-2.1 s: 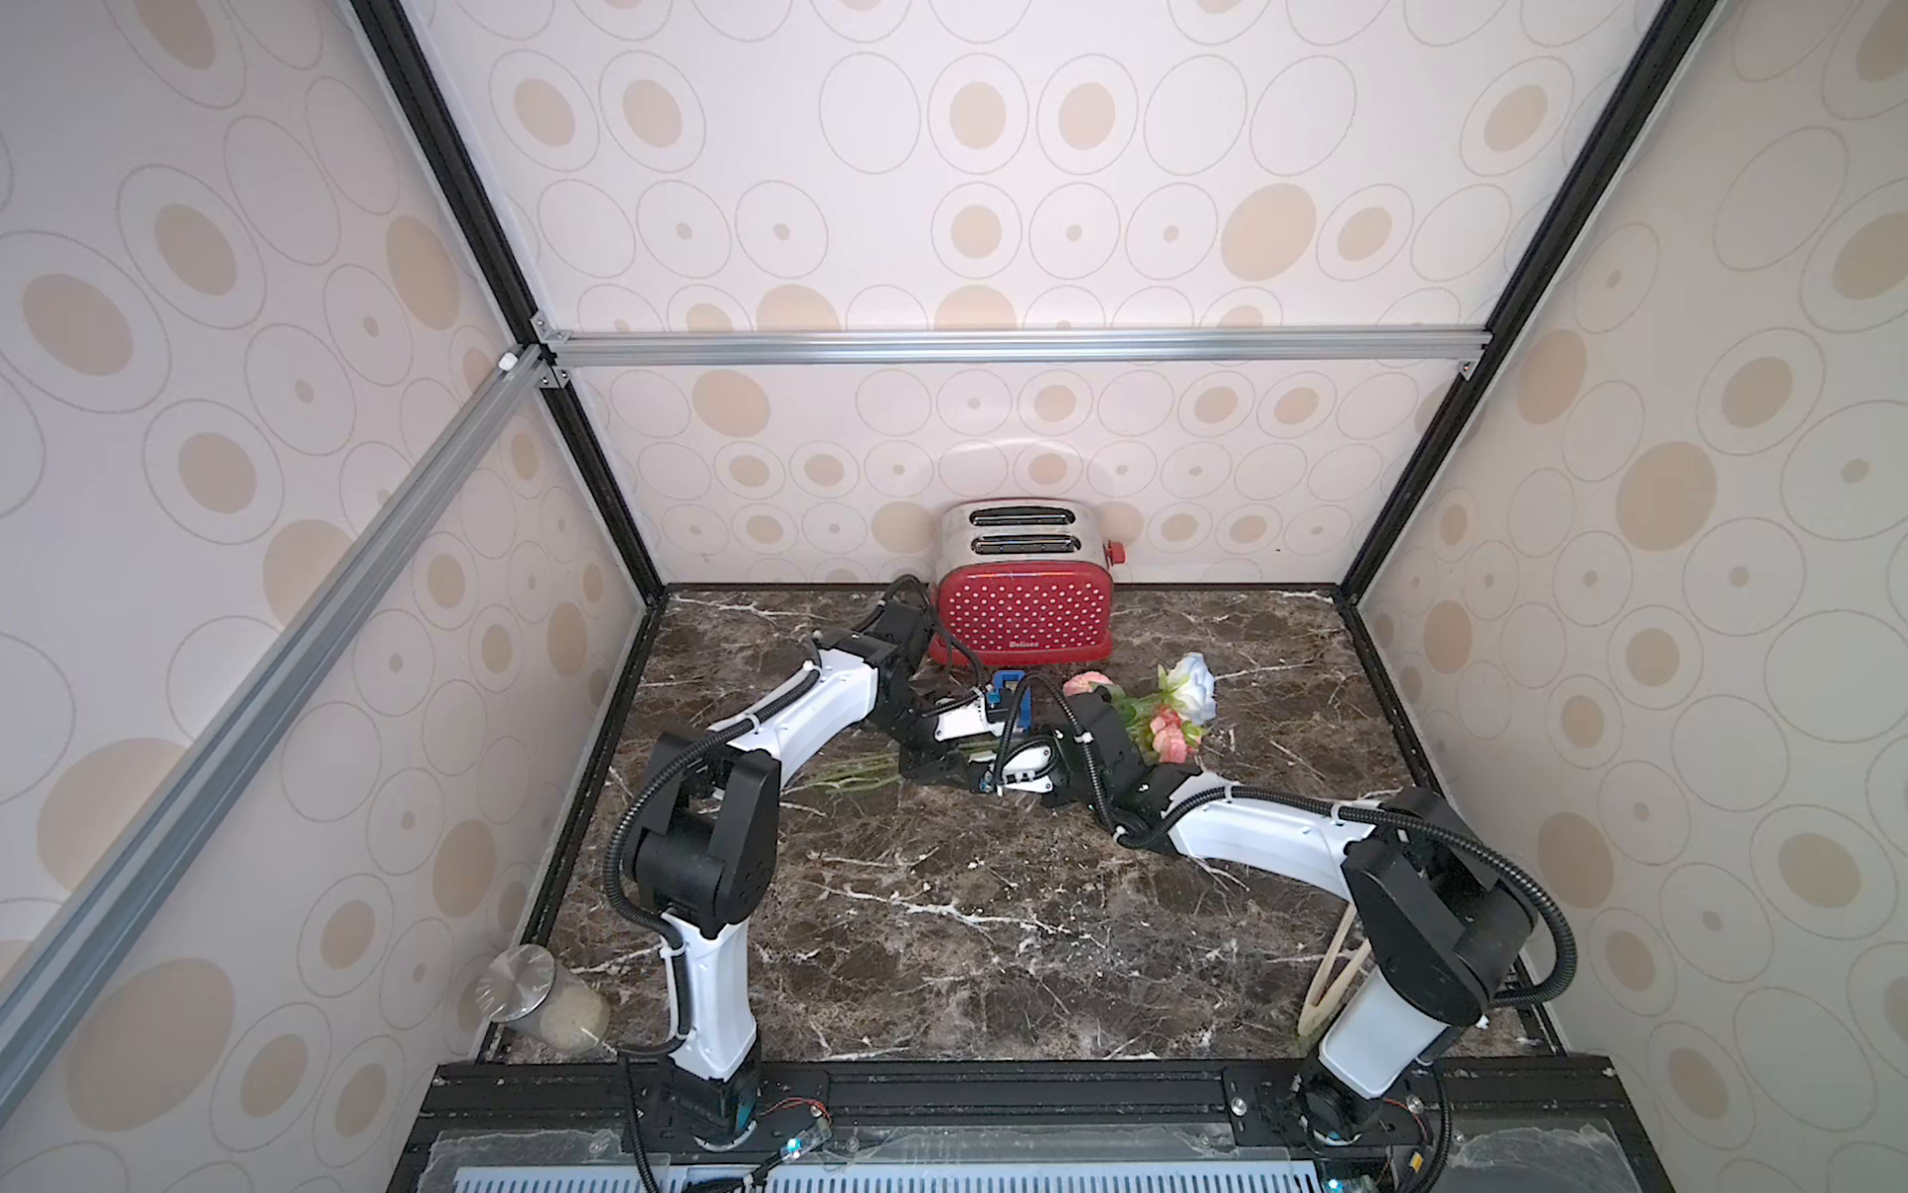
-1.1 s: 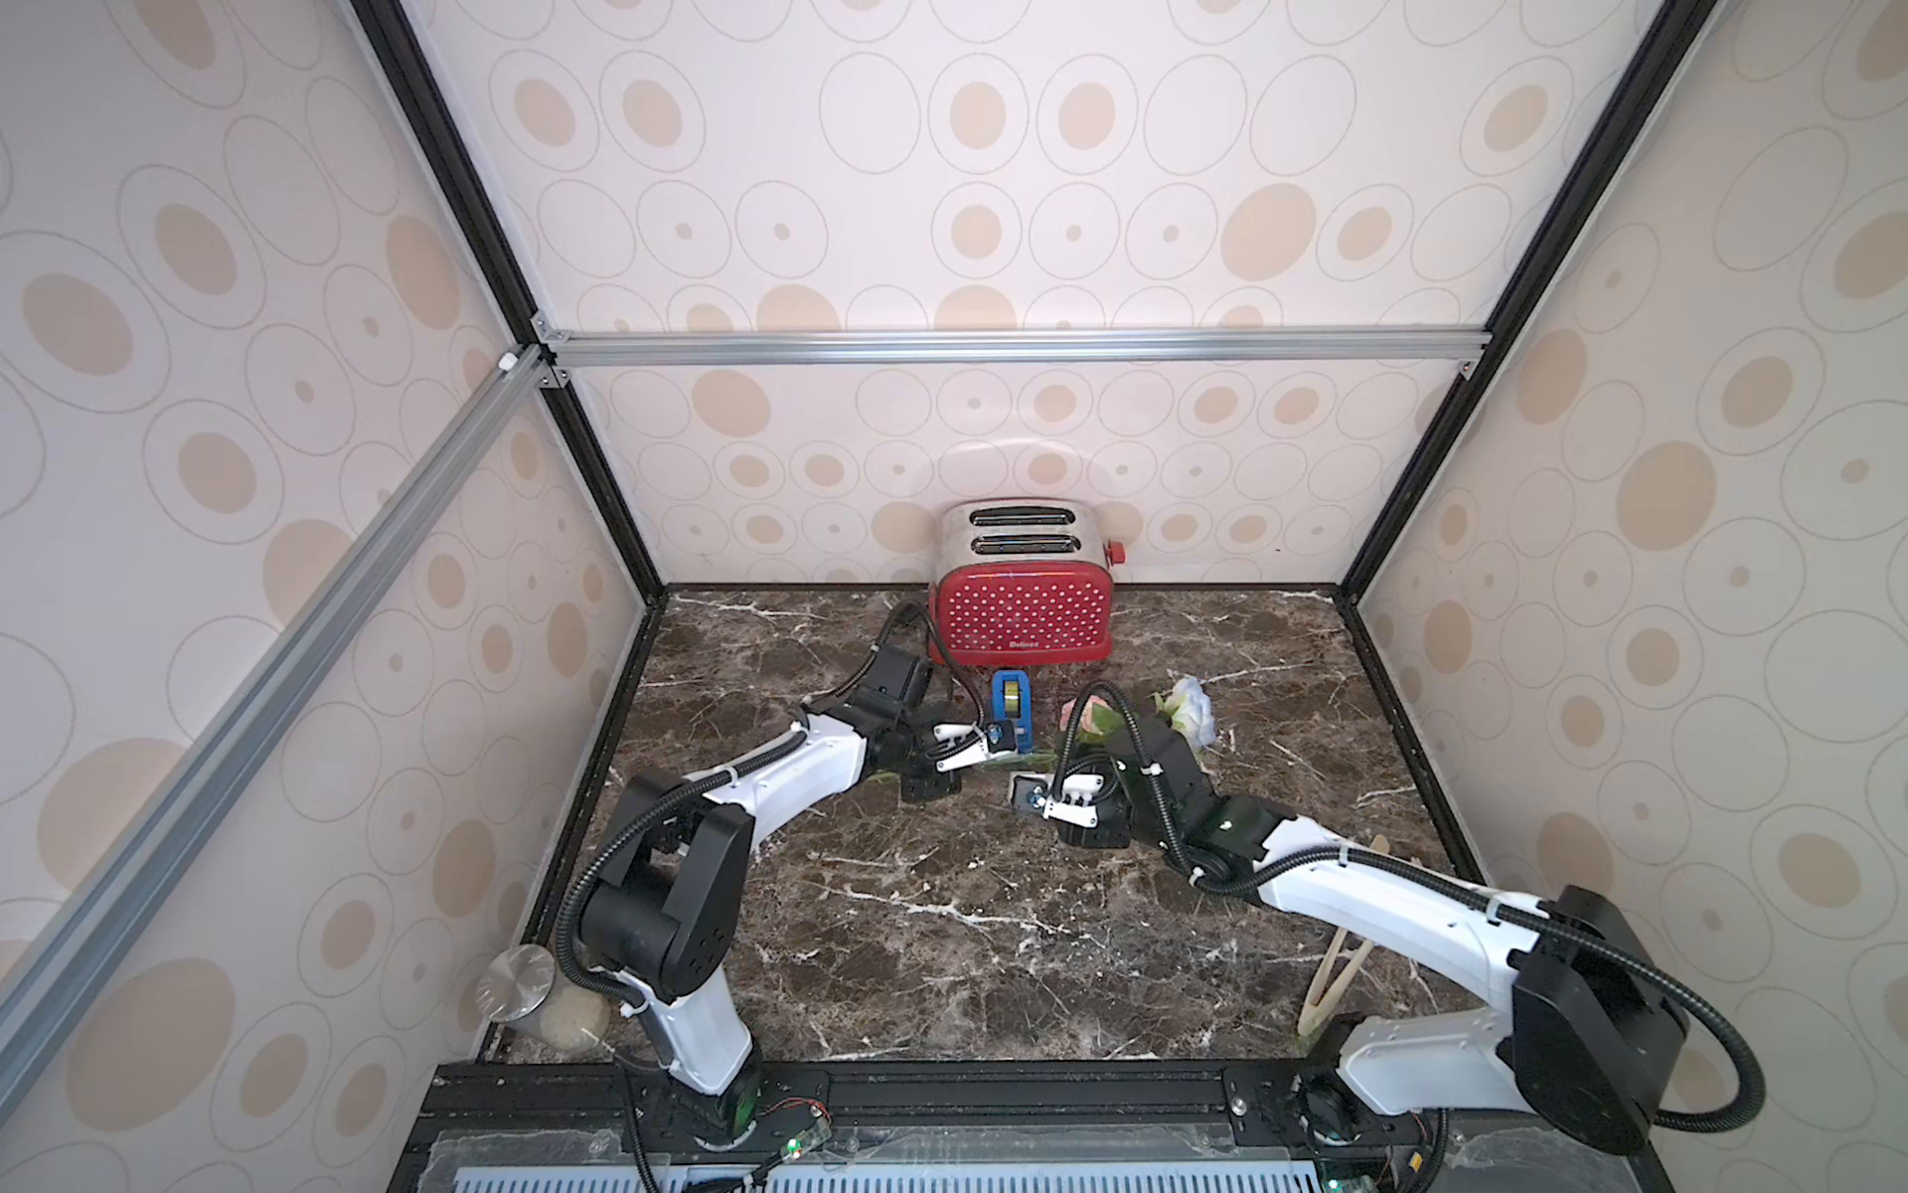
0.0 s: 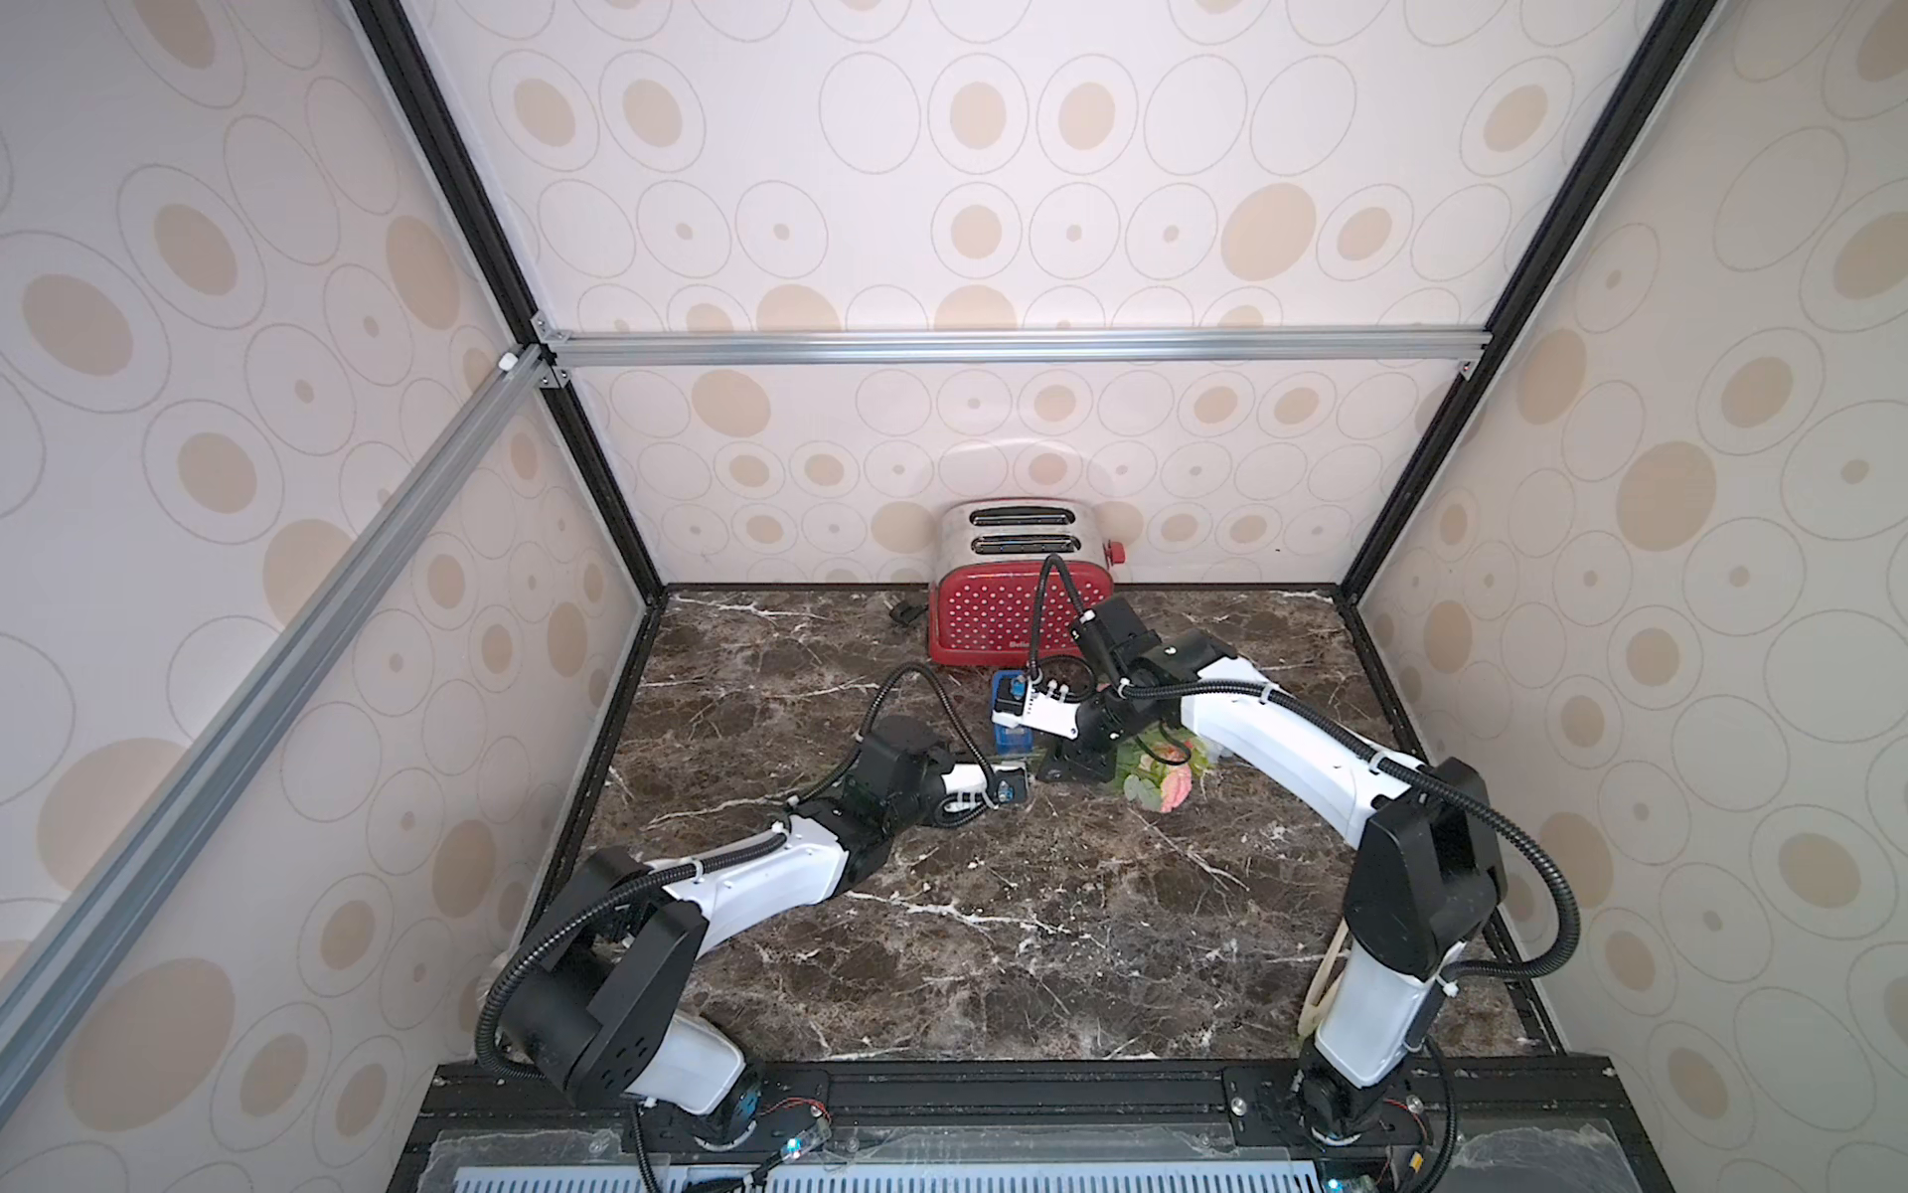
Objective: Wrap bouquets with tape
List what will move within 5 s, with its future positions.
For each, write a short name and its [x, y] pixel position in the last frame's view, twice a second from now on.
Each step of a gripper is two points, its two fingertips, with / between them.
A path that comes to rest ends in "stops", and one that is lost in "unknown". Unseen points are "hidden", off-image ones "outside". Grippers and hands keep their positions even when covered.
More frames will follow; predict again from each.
artificial flower bouquet: [1067, 767] [1073, 769] [1080, 777] [1082, 778] [1074, 769] [1067, 760] [1068, 759] [1070, 767] [1073, 784] [1078, 803] [1073, 824]
robot's left gripper: [979, 757]/[979, 758] [980, 758]/[980, 760] [988, 738]/[993, 780] [963, 765]/[972, 810] [947, 715]/[960, 757] [963, 753]/[971, 793] [975, 760]/[980, 792] [979, 787]/[980, 789] [987, 807]/[987, 808] [987, 814]/[987, 815] [985, 832]/[985, 833]
robot's right gripper: [1041, 778]/[1045, 748] [1034, 781]/[1035, 760] [1035, 776]/[1035, 770] [1041, 769]/[1041, 763] [1035, 781]/[1035, 775] [1031, 760]/[1030, 754] [1026, 762]/[1025, 756] [1031, 777]/[1029, 758] [1059, 793]/[1075, 748] [1026, 710]/[1066, 694] [1007, 755]/[1034, 759]

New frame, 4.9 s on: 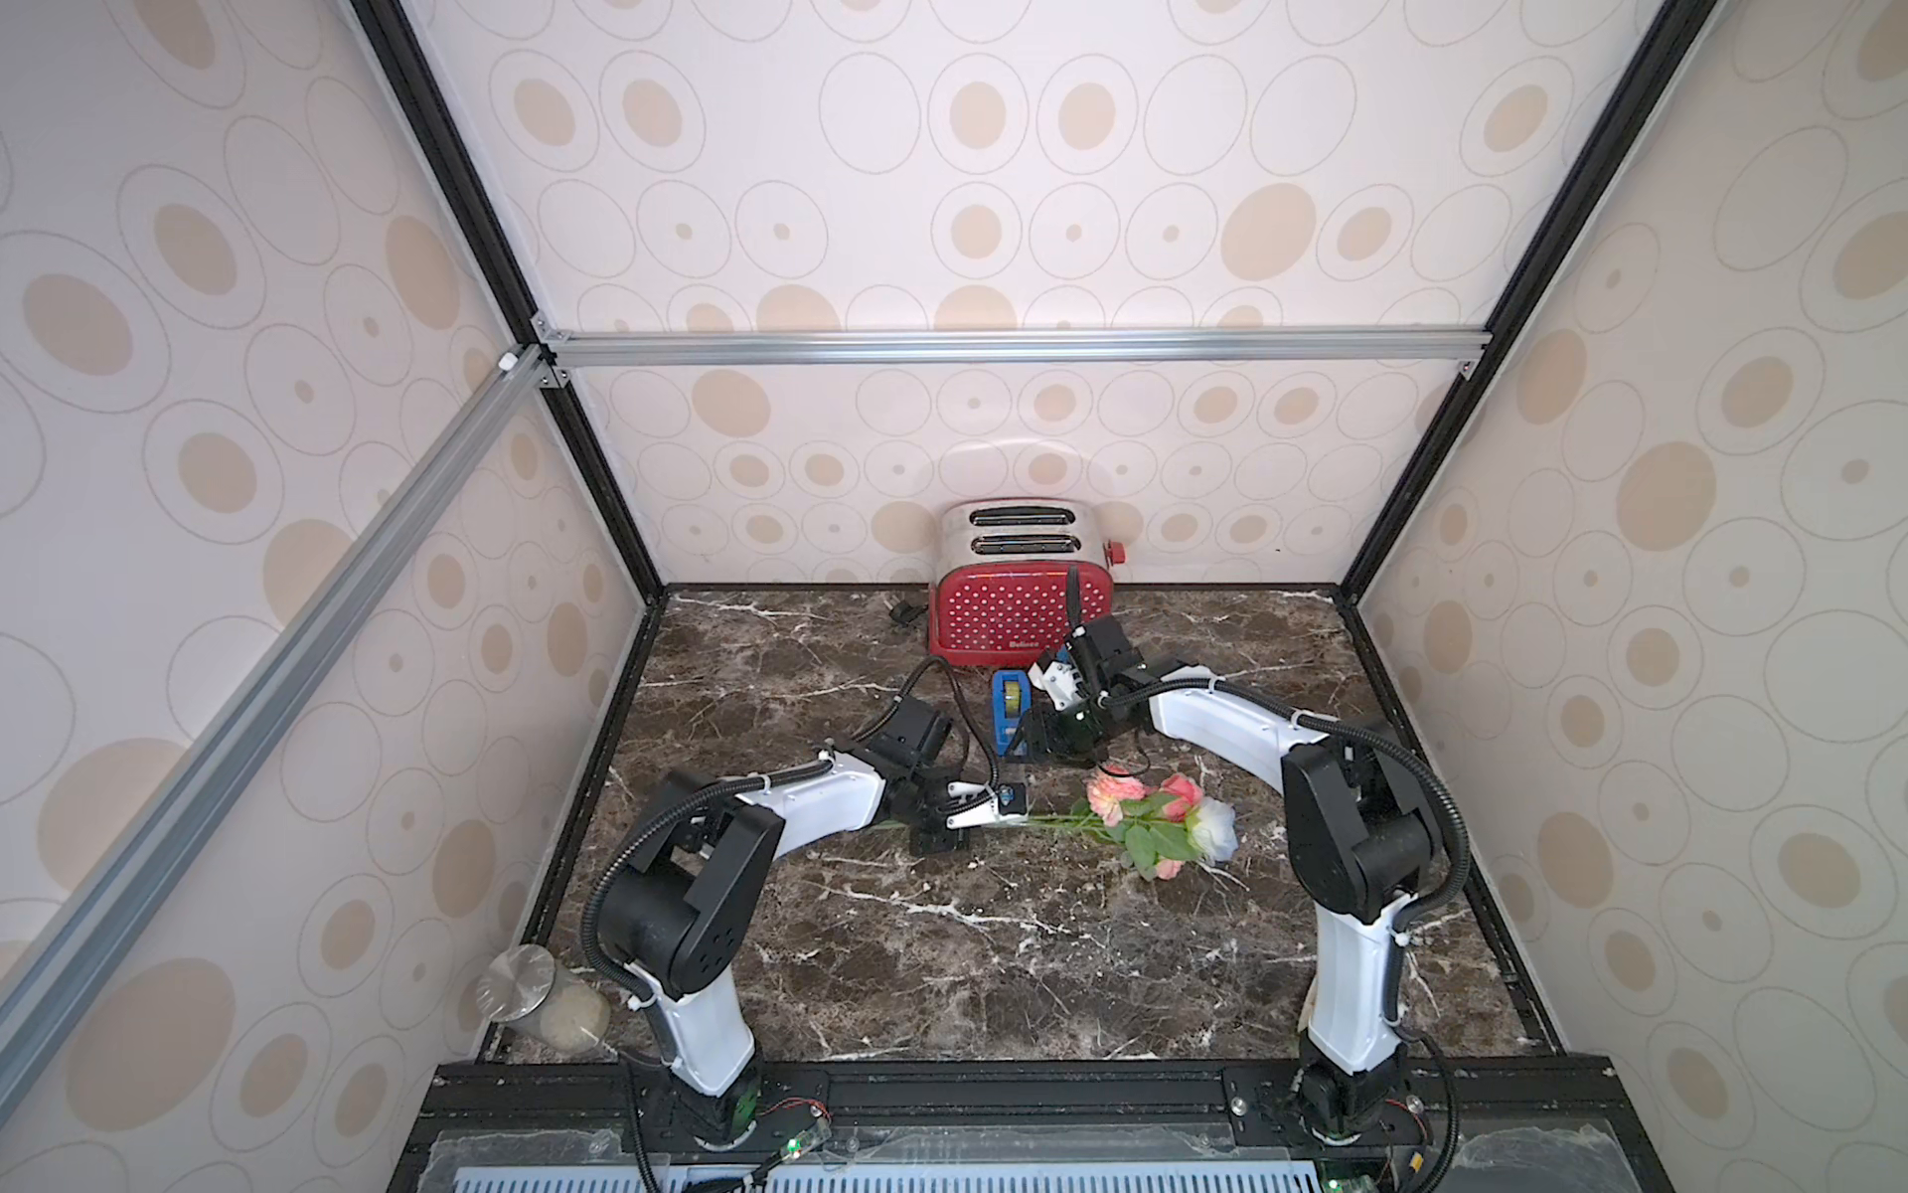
artificial flower bouquet: [1073, 823] [1073, 826] [1073, 826] [1073, 826] [1073, 826] [1073, 826] [1071, 823] [1079, 815] [1093, 806] [1097, 793] [1051, 731]
robot's left gripper: [985, 831]/[985, 833] [986, 831]/[986, 833] [986, 833]/[986, 834] [985, 834]/[985, 836] [985, 835]/[985, 836] [985, 835]/[985, 837] [983, 831]/[983, 833] [982, 818]/[982, 819] [987, 812]/[987, 814] [983, 811]/[984, 812] [955, 794]/[956, 796]
robot's right gripper: [1009, 757]/[1037, 760] [1005, 757]/[1026, 763] [1006, 758]/[1022, 765] [1005, 751]/[1022, 762] [1016, 748]/[1028, 756] [1018, 749]/[1020, 750] [1022, 753]/[1022, 753] [1035, 775]/[1035, 775] [1046, 754]/[1066, 760] [1125, 618]/[1173, 623] [1196, 682]/[1248, 665]

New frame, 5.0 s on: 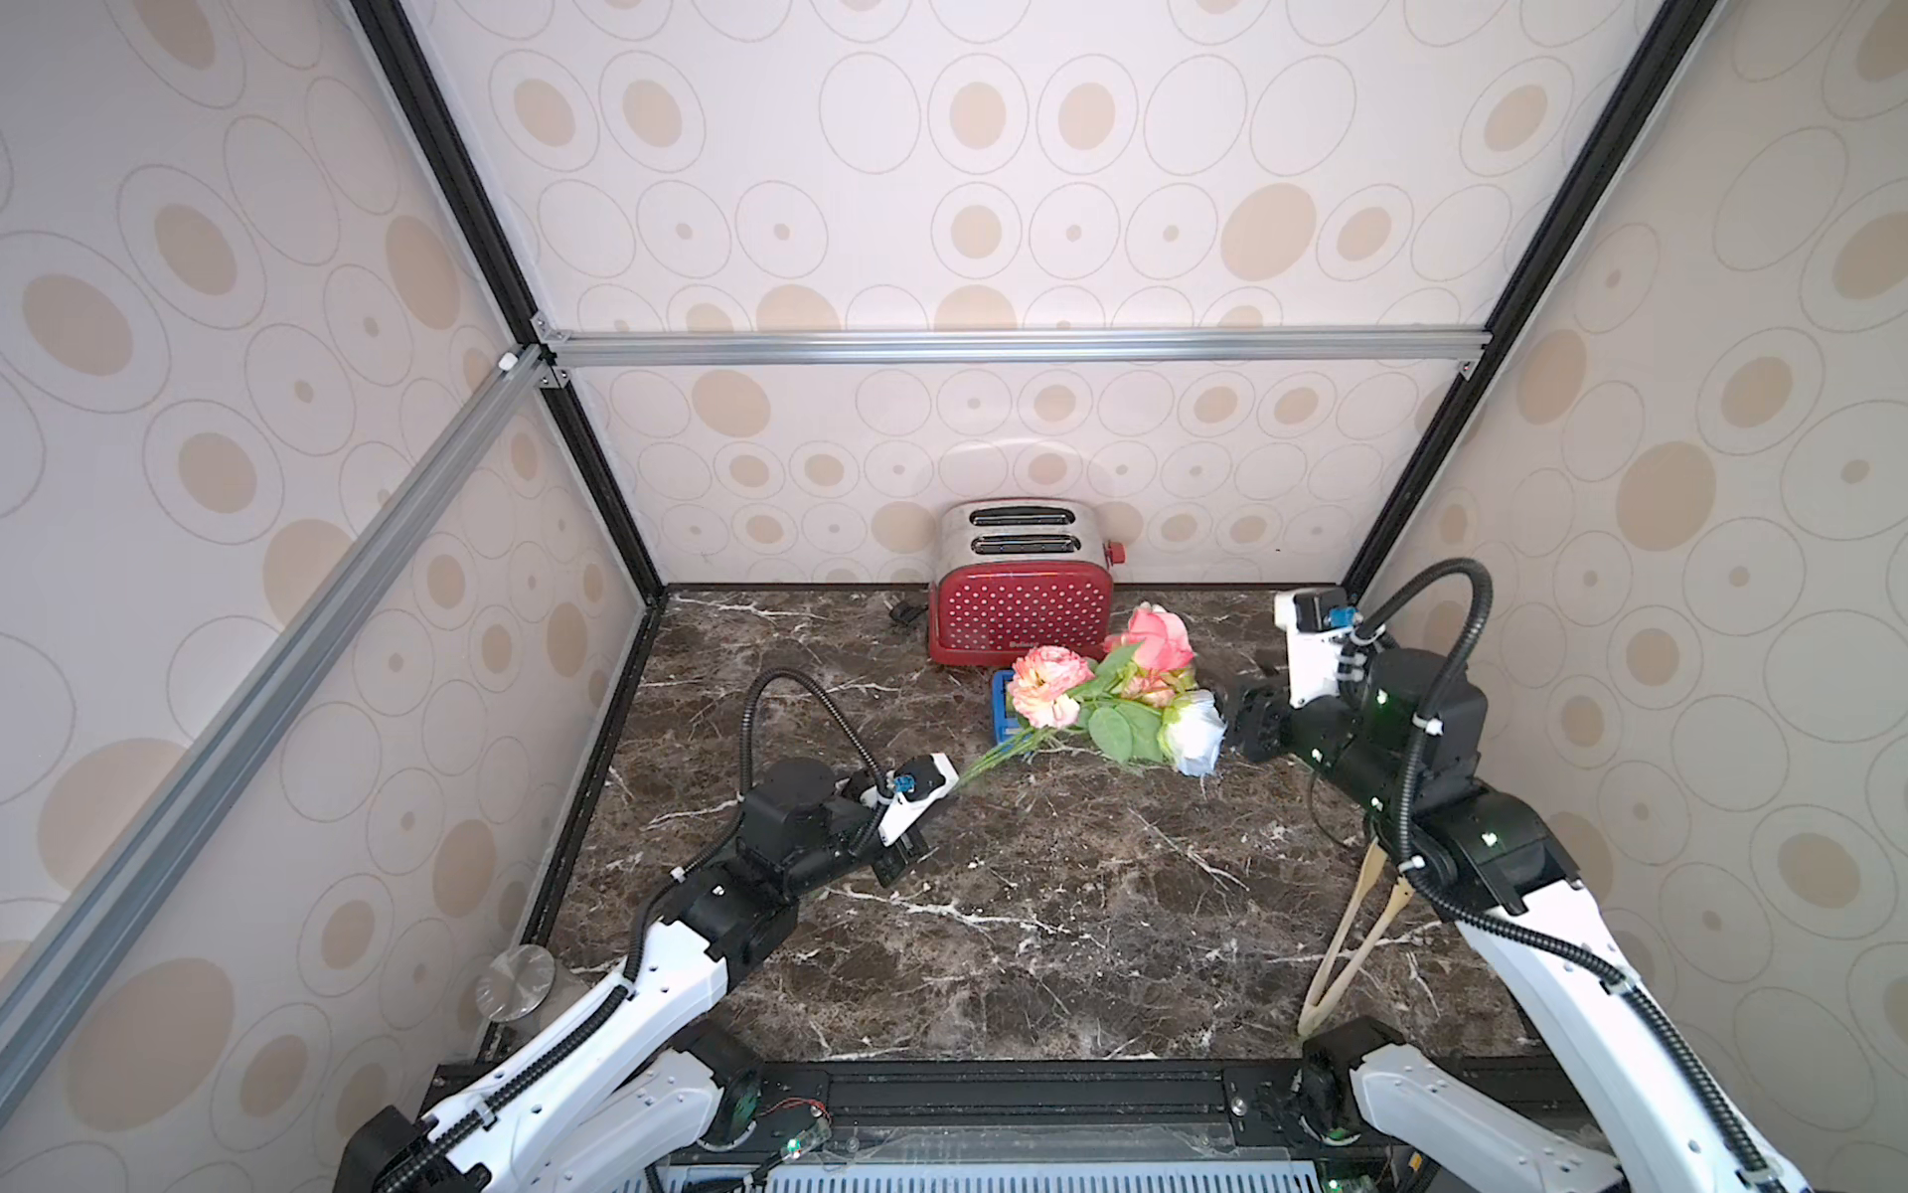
artificial flower bouquet: [1052, 734] [1029, 698] [1043, 704] [1043, 701] [1038, 709] [1037, 737] [1023, 726] [1014, 730] [1016, 727] [1014, 718] [1022, 731]
robot's right gripper: [1199, 668]/[1253, 653] [1156, 816]/[1192, 777] [1055, 866]/[1071, 812] [988, 794]/[1003, 752] [999, 792]/[999, 792] [1012, 833]/[1012, 833] [972, 773]/[972, 773] [967, 741]/[967, 741] [951, 756]/[976, 721] [951, 741]/[977, 697] [951, 769]/[981, 687]

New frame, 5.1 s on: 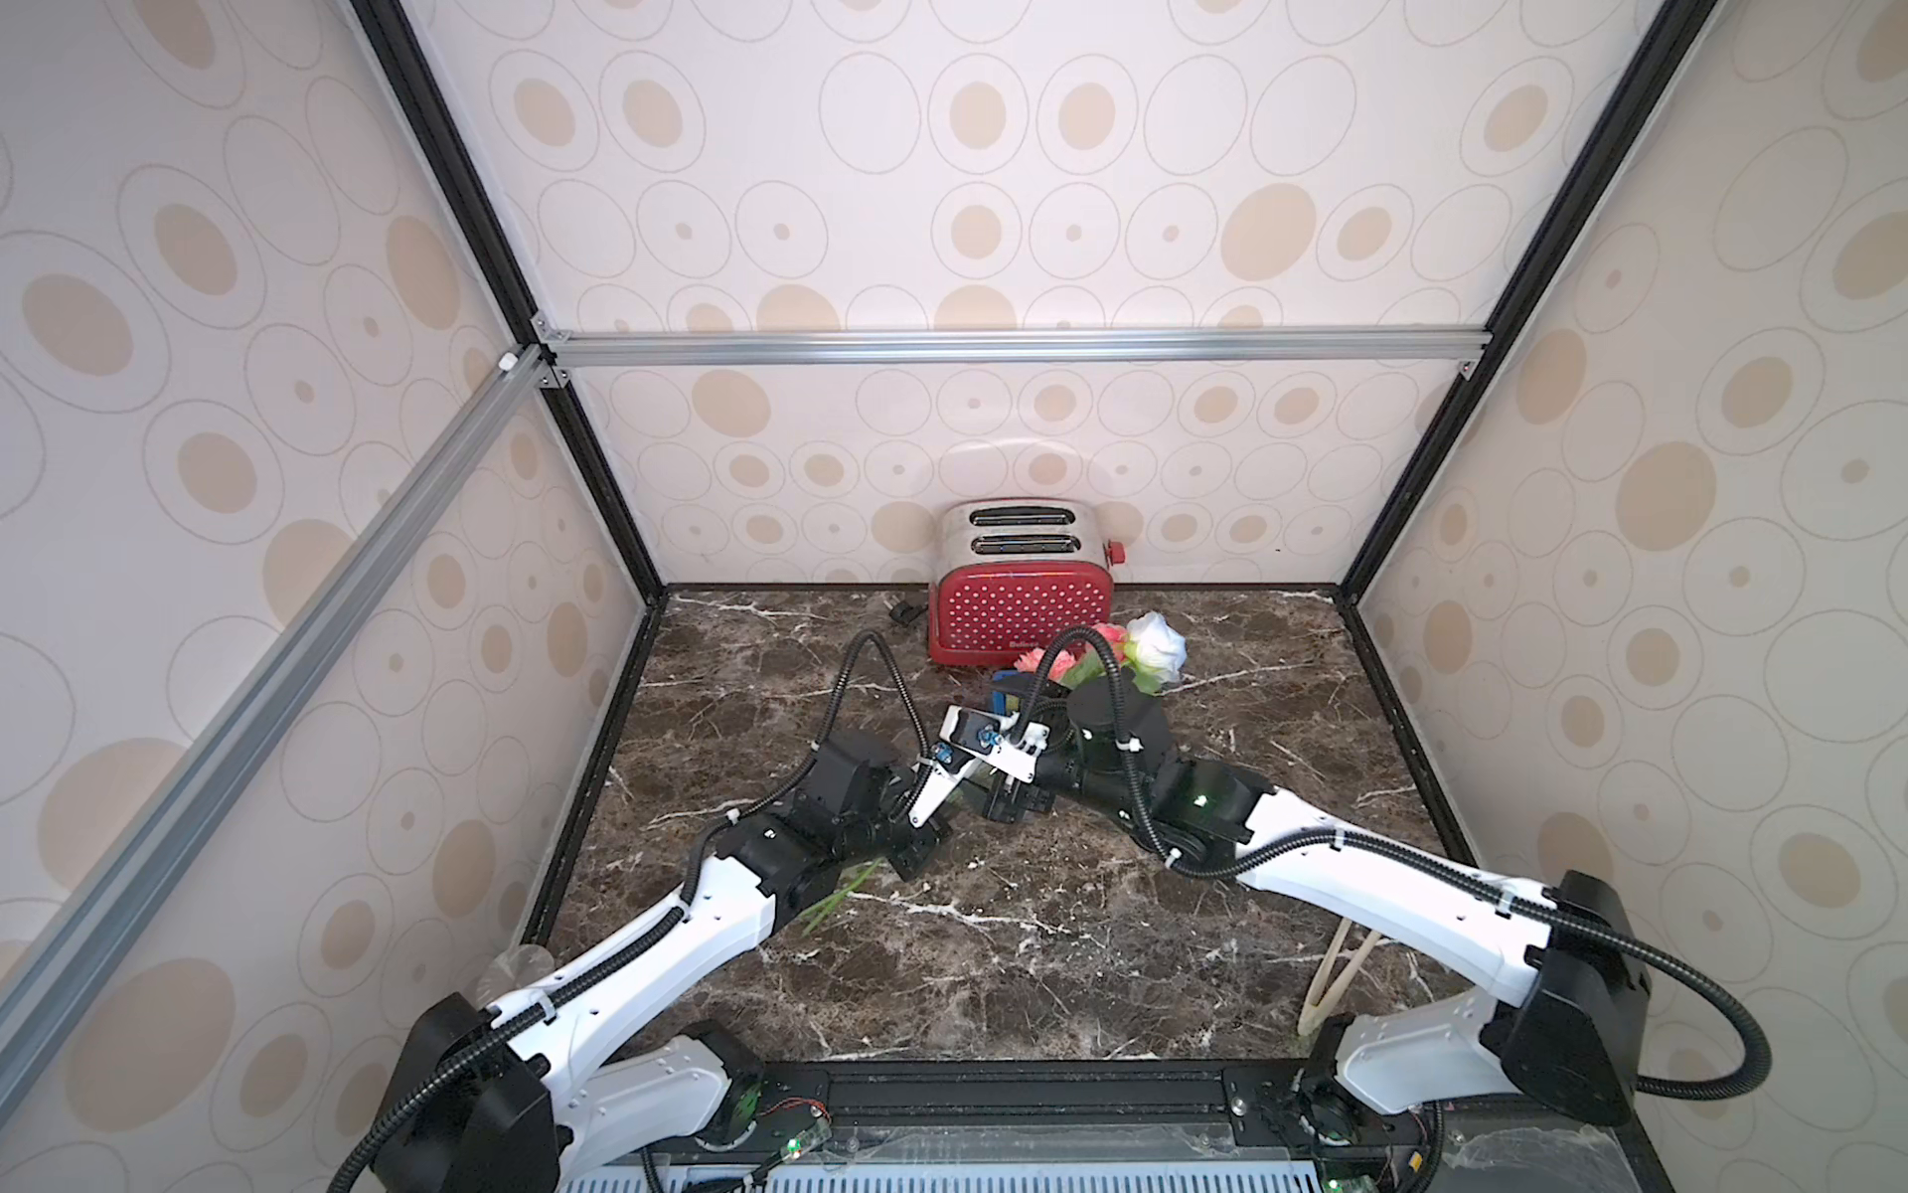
artificial flower bouquet: [1026, 737] [1029, 738] [1046, 735] [1059, 702] [1025, 646] [1009, 625] [1011, 634] [1037, 642] [1072, 644] [1066, 638] [1054, 623]
robot's left gripper: [959, 810]/[960, 811] [956, 818]/[957, 819] [983, 818]/[984, 819] [1006, 831]/[1006, 833] [992, 765]/[993, 766] [976, 743]/[977, 744] [972, 742]/[974, 743] [977, 739]/[1028, 794] [1030, 760]/[1055, 826] [1056, 787]/[1060, 810] [1037, 760]/[1039, 764]
robot's right gripper: [956, 771]/[986, 686] [999, 754]/[1040, 666] [1083, 832]/[1121, 769] [1079, 769]/[1112, 754] [1011, 731]/[1040, 711] [980, 684]/[1002, 674] [952, 672]/[954, 672] [1017, 696]/[1020, 694] [1024, 732]/[1026, 729] [1022, 737]/[1023, 733] [1006, 705]/[1018, 694]

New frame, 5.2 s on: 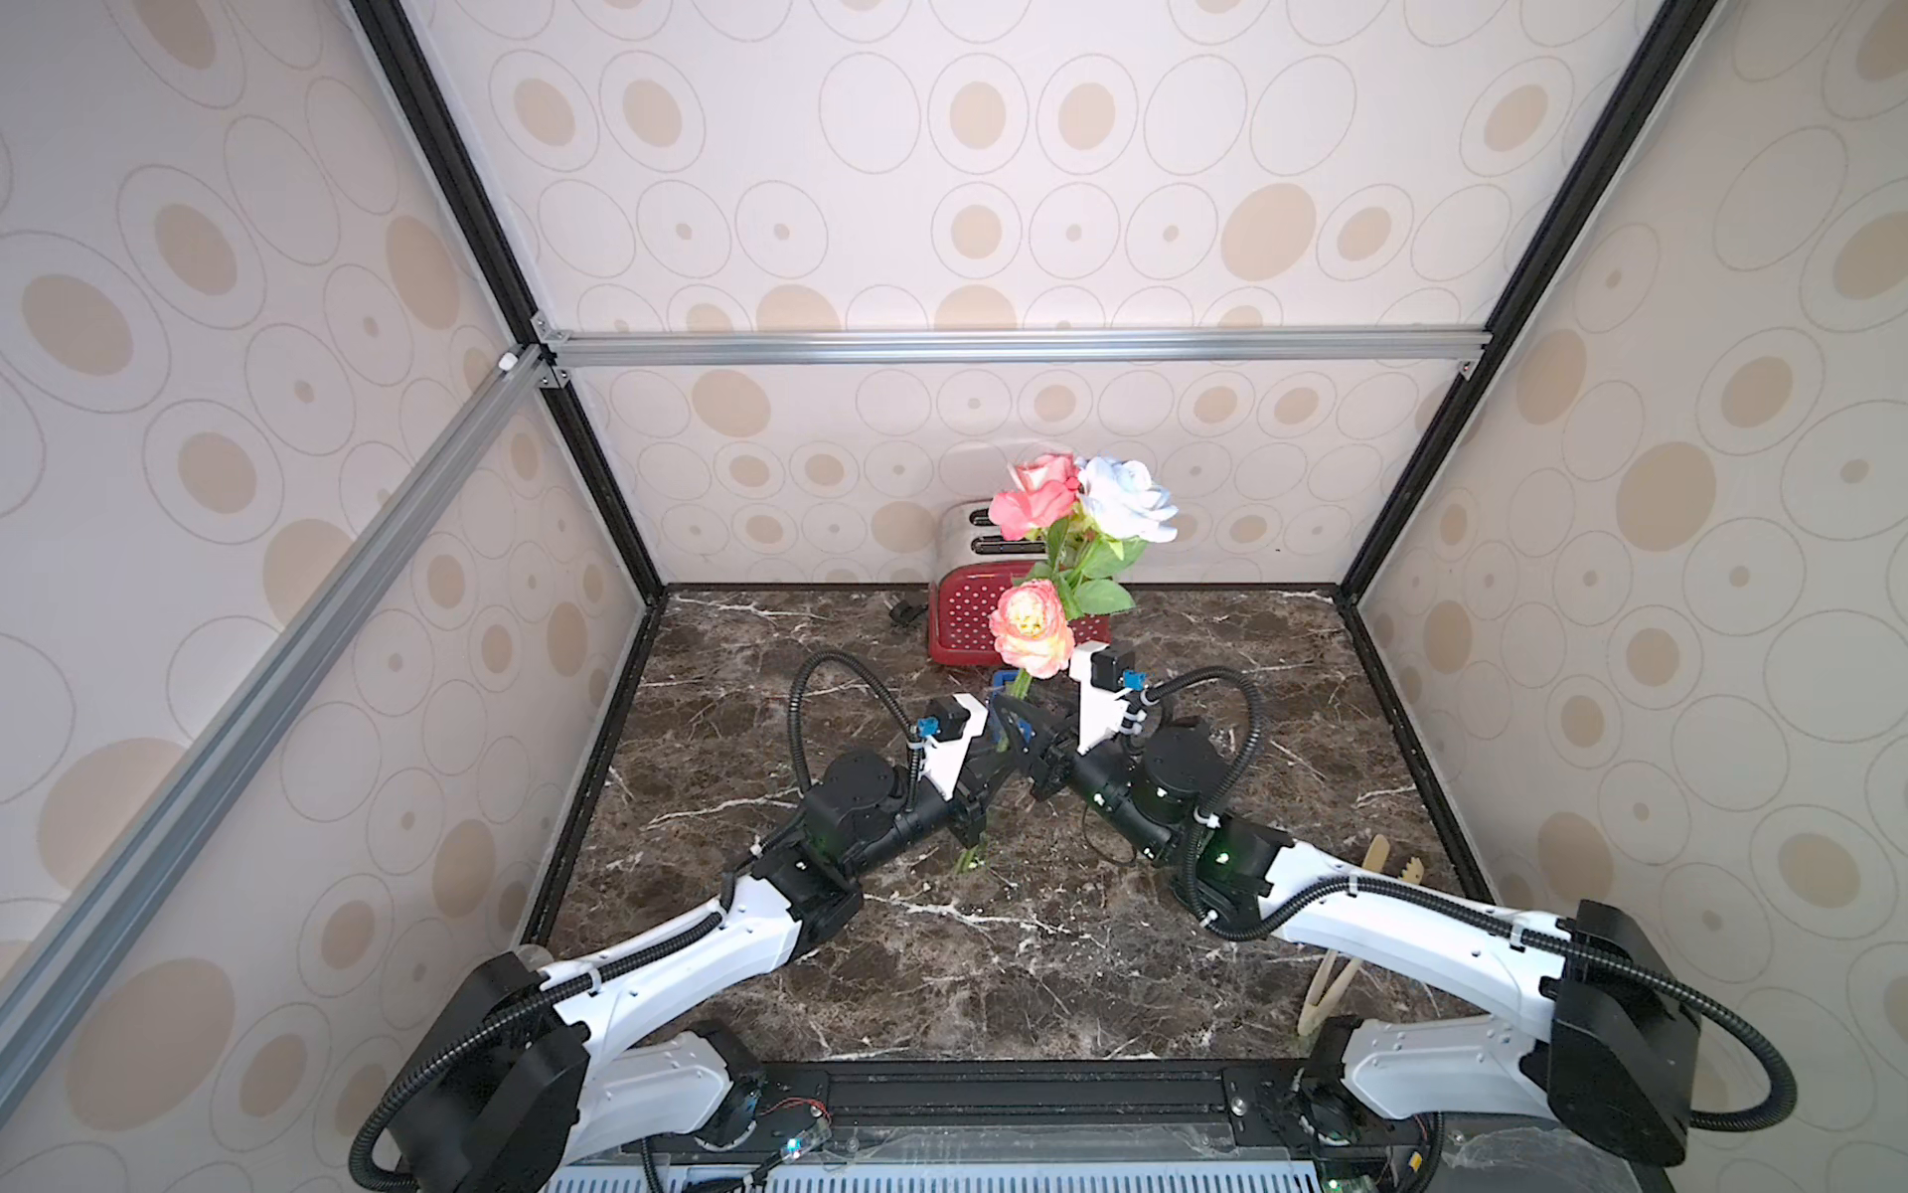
artificial flower bouquet: [1049, 617] [1068, 623] [1086, 629] [1087, 630] [1061, 623] [1036, 617] [1012, 609] [988, 601] [986, 604] [987, 617] [999, 630]
robot's left gripper: [1019, 749]/[1022, 752] [1002, 744]/[1006, 747] [982, 727]/[1033, 763] [1020, 753]/[1049, 809] [1045, 788]/[1047, 792] [1022, 760]/[1025, 763] [989, 731]/[992, 733] [975, 722]/[978, 724] [969, 726]/[973, 727] [967, 730]/[970, 732] [942, 720]/[1003, 748]
robot's right gripper: [1000, 697]/[1019, 688] [989, 687]/[1004, 684] [1018, 700]/[1021, 699] [1028, 714]/[1029, 712] [1022, 726]/[1023, 723] [1012, 710]/[1019, 702] [983, 690]/[1003, 680] [976, 686]/[997, 677] [961, 678]/[985, 673] [944, 663]/[951, 663] [957, 681]/[960, 680]

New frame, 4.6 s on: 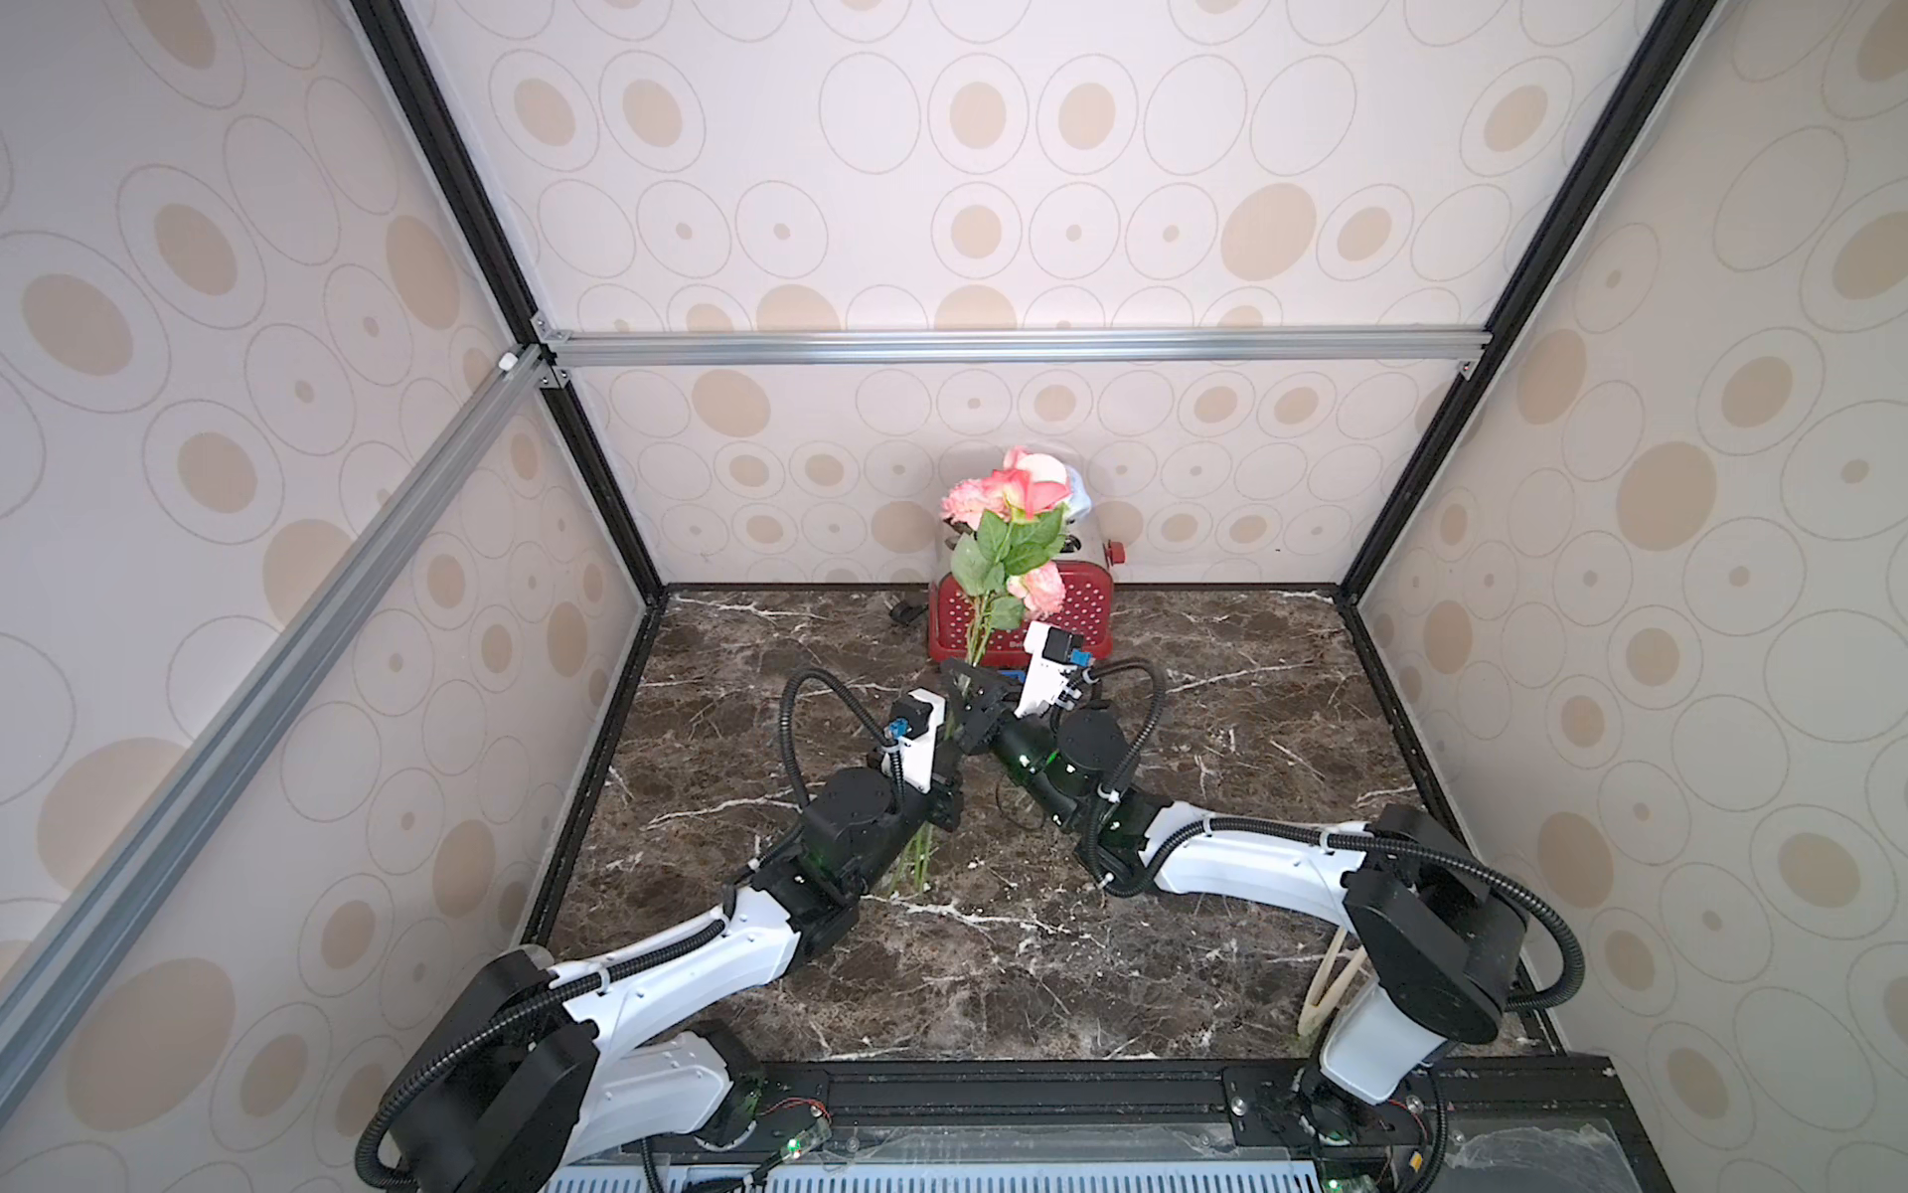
artificial flower bouquet: [987, 620] [1002, 632] [1005, 629] [1010, 619] [1014, 608] [987, 587] [976, 579] [984, 588] [998, 595] [1012, 600] [1026, 605]
robot's left gripper: [964, 729]/[968, 731] [952, 719]/[1016, 755] [993, 744]/[1030, 801] [1021, 771]/[1037, 809] [1031, 791]/[1032, 793] [980, 743]/[982, 744] [965, 737]/[967, 737] [960, 732]/[962, 733] [944, 718]/[1001, 744] [993, 746]/[1030, 793] [1028, 782]/[1033, 794]
robot's right gripper: [945, 664]/[948, 664] [971, 683]/[974, 682] [985, 708]/[986, 704] [975, 715]/[976, 711] [977, 705]/[978, 702] [962, 712]/[995, 697] [943, 669]/[976, 663] [946, 642]/[953, 642] [961, 662]/[964, 661] [986, 683]/[988, 681] [982, 691]/[984, 688]

